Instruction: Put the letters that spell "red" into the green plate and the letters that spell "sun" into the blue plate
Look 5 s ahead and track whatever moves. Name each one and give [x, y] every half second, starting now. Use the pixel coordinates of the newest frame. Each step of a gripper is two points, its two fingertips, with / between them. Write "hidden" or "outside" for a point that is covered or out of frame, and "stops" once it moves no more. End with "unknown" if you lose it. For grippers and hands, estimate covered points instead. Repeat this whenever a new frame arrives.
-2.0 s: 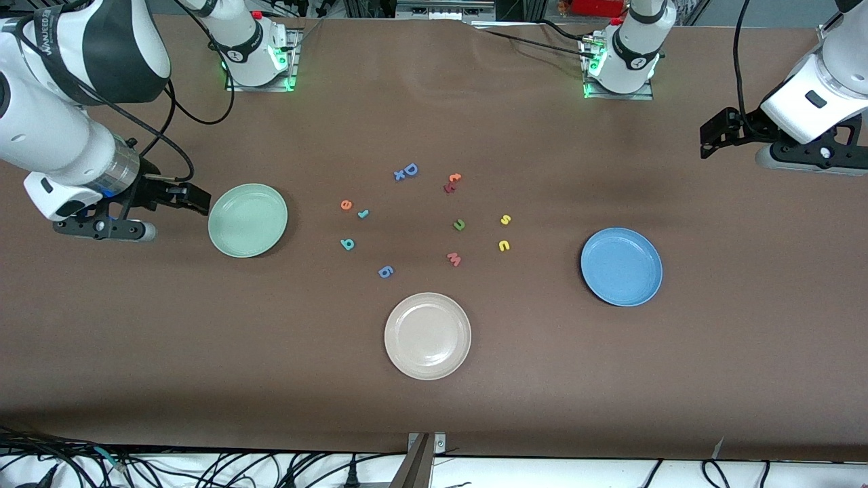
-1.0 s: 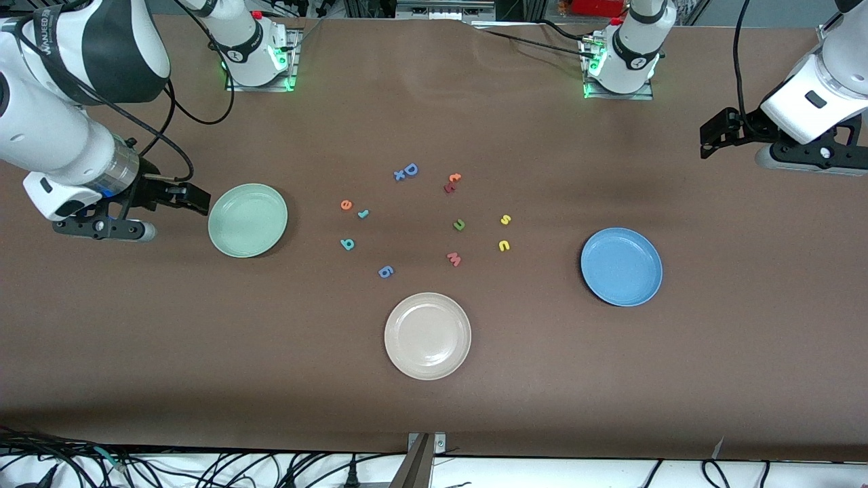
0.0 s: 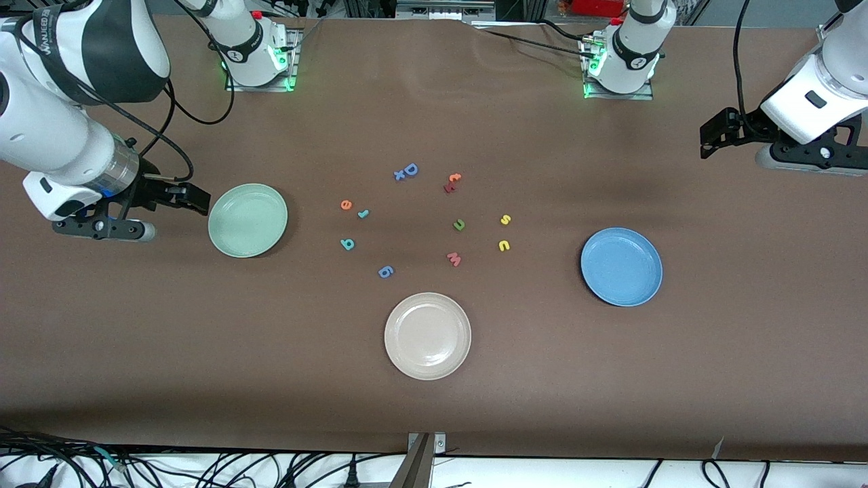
robot's left gripper: [703, 154]/[759, 159] [703, 154]/[759, 159] [703, 154]/[759, 159] [703, 154]/[759, 159] [703, 154]/[759, 159] [703, 154]/[759, 159] [703, 154]/[759, 159] [703, 154]/[759, 159] [703, 154]/[759, 159] [700, 154]/[755, 160] [662, 166]/[711, 174]
robot's right gripper: [157, 207]/[204, 211] [157, 207]/[205, 211] [157, 207]/[204, 211] [157, 207]/[205, 211] [157, 207]/[205, 211] [157, 207]/[205, 211] [157, 207]/[205, 211] [157, 207]/[205, 211] [157, 206]/[205, 210] [192, 196]/[239, 201] [275, 190]/[316, 199]

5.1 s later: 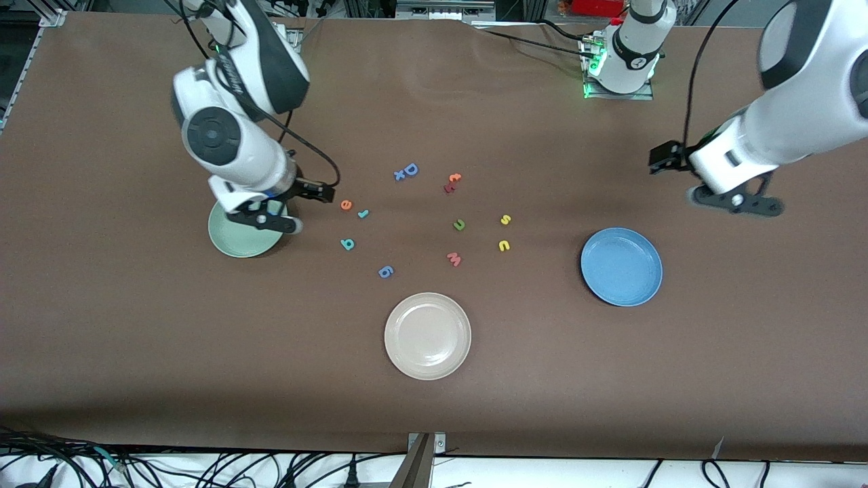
robot's left gripper: [653, 170]/[701, 178] [565, 216]/[604, 224] [504, 222]/[539, 225] [489, 215]/[523, 218] [490, 218]/[523, 219] [493, 220]/[515, 221] [498, 221]/[511, 222] [500, 221]/[510, 221] [504, 220]/[514, 220] [543, 235]/[554, 237] [596, 253]/[606, 258]
robot's right gripper: [284, 190]/[324, 199] [333, 189]/[366, 195] [332, 196]/[364, 201] [330, 202]/[359, 205] [335, 206]/[359, 208] [342, 208]/[354, 209] [322, 203]/[333, 204] [257, 208]/[269, 208] [221, 217]/[233, 215] [222, 220]/[237, 217] [234, 223]/[268, 218]

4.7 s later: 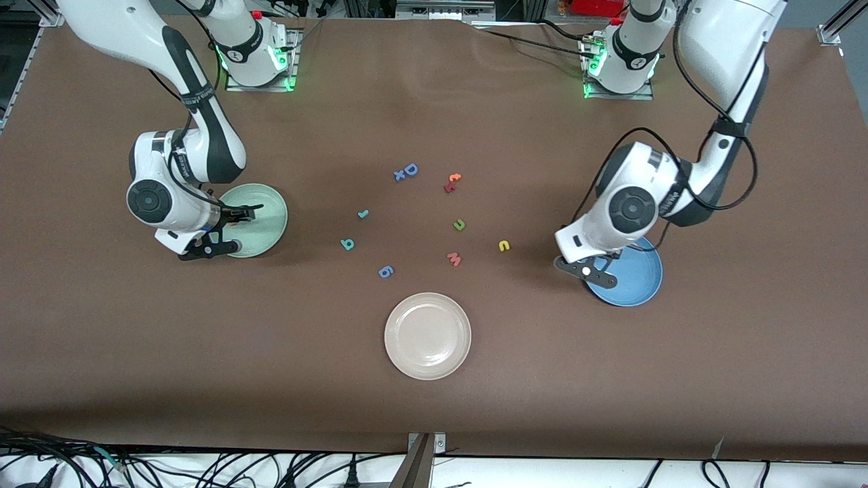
robot's left gripper: [573, 246]/[584, 250] [599, 257]/[609, 262] [593, 255]/[609, 264] [566, 246]/[599, 261] [507, 243]/[541, 250] [486, 247]/[514, 247] [489, 247]/[514, 246] [497, 246]/[506, 245] [526, 247]/[536, 247] [592, 254]/[602, 255] [617, 254]/[627, 256]
robot's right gripper: [218, 223]/[246, 218] [262, 223]/[297, 221] [328, 238]/[363, 237] [333, 253]/[367, 252] [334, 249]/[364, 248] [339, 249]/[360, 248] [345, 248]/[355, 247] [329, 240]/[339, 240] [269, 229]/[280, 229] [237, 220]/[248, 219] [242, 211]/[252, 210]

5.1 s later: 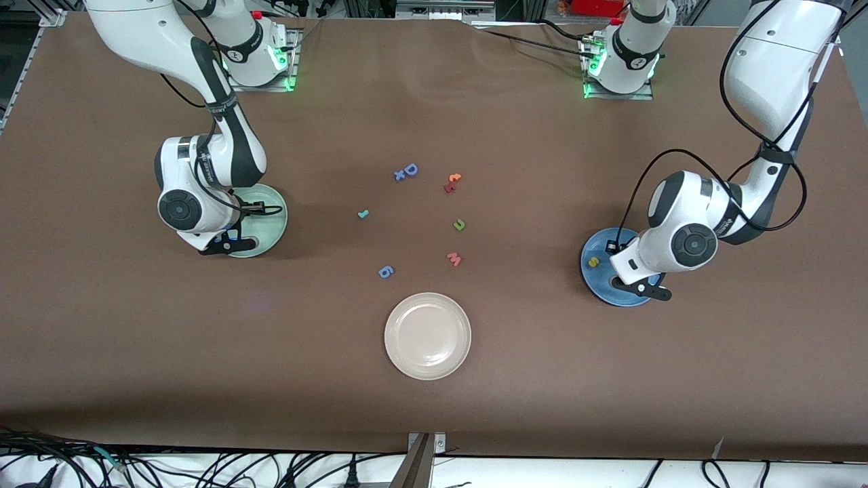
robot's left gripper: [617, 253]/[627, 256] [593, 248]/[621, 255] [507, 227]/[544, 227] [506, 234]/[542, 232] [506, 234]/[542, 232] [488, 237]/[521, 232] [463, 234]/[494, 225] [450, 223]/[477, 214] [453, 227]/[474, 219] [455, 226]/[469, 221] [459, 226]/[462, 225]
robot's right gripper: [241, 211]/[253, 210] [234, 206]/[270, 204] [308, 194]/[343, 201] [348, 202]/[379, 211] [351, 208]/[379, 216] [347, 212]/[373, 219] [353, 213]/[369, 218] [358, 215]/[365, 217] [358, 214]/[364, 216] [331, 208]/[338, 209] [262, 223]/[269, 224]

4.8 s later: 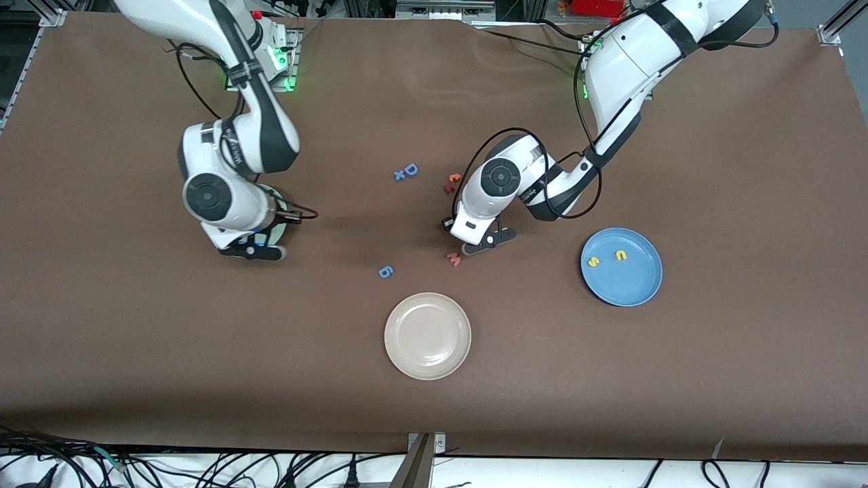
robot's left gripper: [458, 226]/[462, 224] [472, 229]/[476, 228] [538, 246]/[542, 246] [602, 259]/[606, 259] [609, 258]/[624, 261] [599, 256]/[635, 265] [627, 232]/[672, 241] [676, 206]/[731, 214] [716, 192]/[775, 196] [710, 172]/[766, 178] [703, 169]/[759, 176]
robot's right gripper: [281, 218]/[289, 219] [253, 230]/[260, 230] [257, 229]/[268, 229] [238, 226]/[274, 226] [203, 209]/[244, 210] [161, 186]/[208, 187] [144, 187]/[193, 187] [135, 188]/[185, 189] stops

